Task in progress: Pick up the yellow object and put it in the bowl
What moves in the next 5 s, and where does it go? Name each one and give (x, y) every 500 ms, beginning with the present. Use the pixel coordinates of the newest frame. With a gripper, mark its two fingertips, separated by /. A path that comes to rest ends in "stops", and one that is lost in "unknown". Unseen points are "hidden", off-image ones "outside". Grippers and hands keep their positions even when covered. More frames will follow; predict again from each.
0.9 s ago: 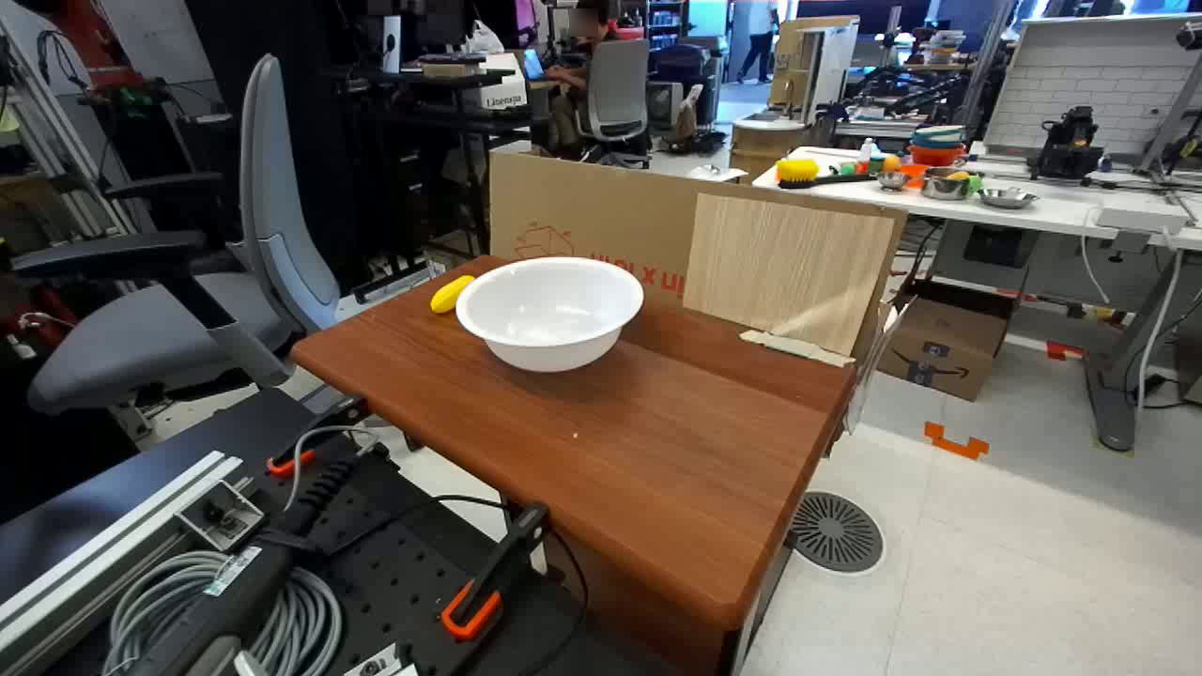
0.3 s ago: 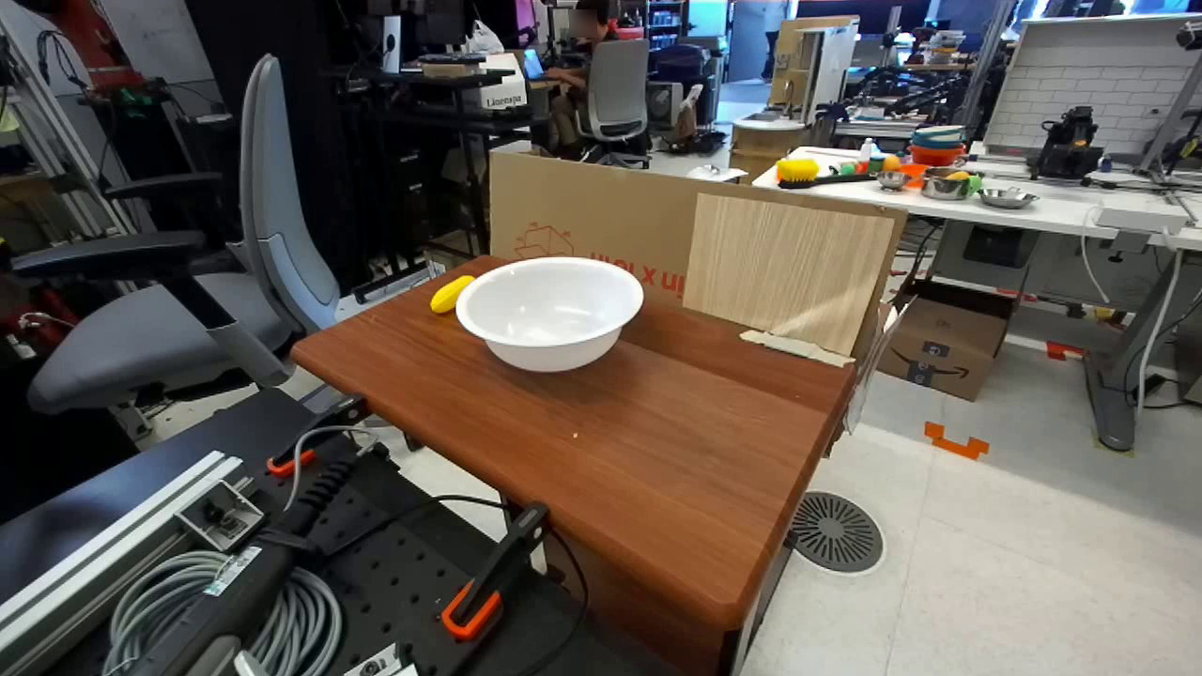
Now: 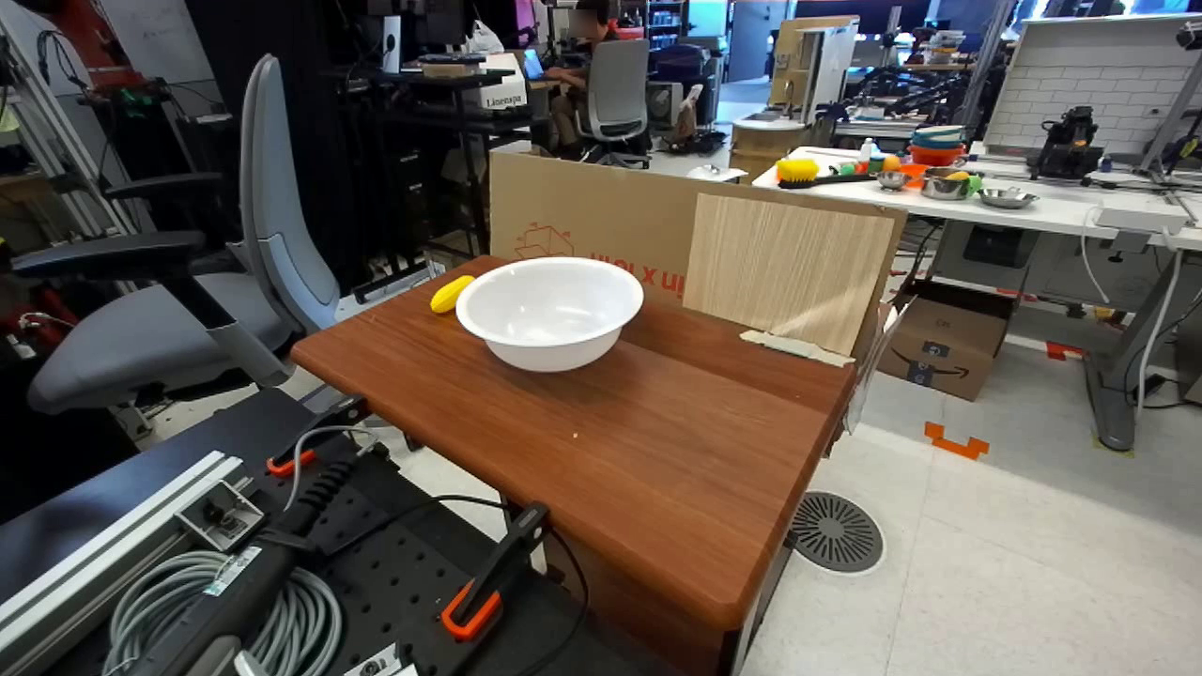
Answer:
gripper: outside outside outside (561, 76)/(498, 60) (551, 156)/(491, 147) (498, 208)/(440, 201) (488, 232)/(427, 232) (492, 257)/(429, 264) (499, 250)/(437, 262) stops

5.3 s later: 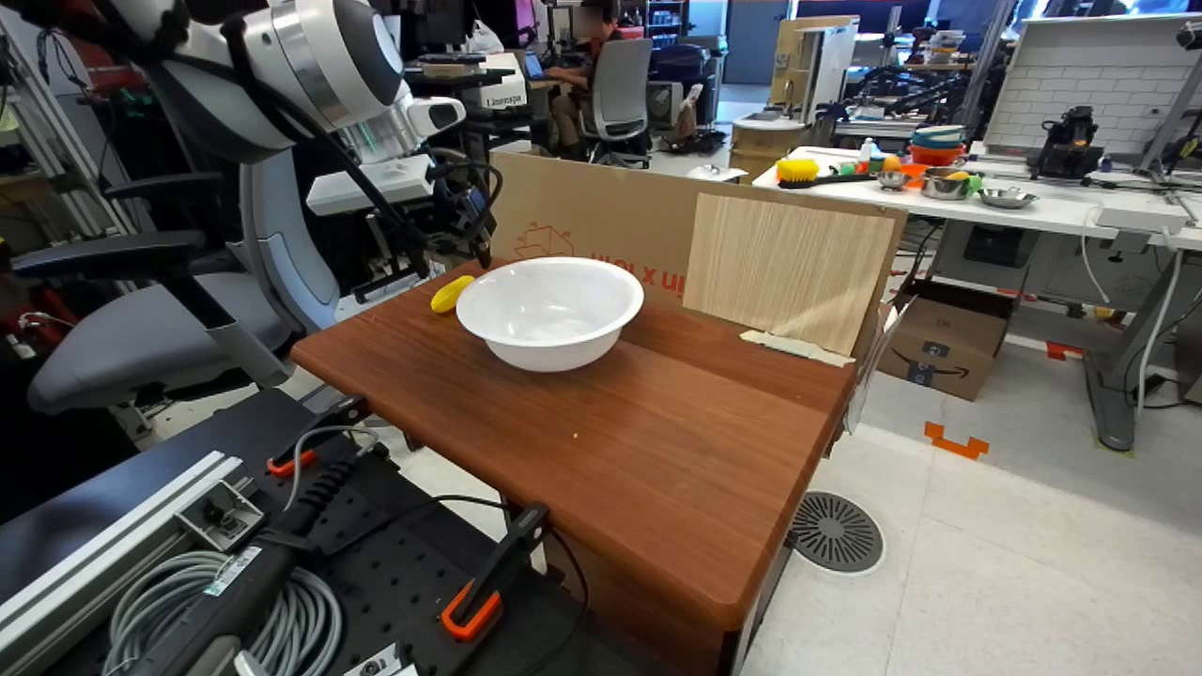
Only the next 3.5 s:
yellow toy corn: (453, 293) (453, 293) (453, 263) (454, 231) (454, 199) (510, 223) (566, 246) (610, 265)
gripper: (485, 264)/(429, 273) (463, 288)/(408, 294) (458, 306)/(431, 306) (458, 295)/(440, 295) (462, 216)/(444, 216) (568, 240)/(546, 238) (638, 299)/(615, 296) (610, 284)/(589, 284)

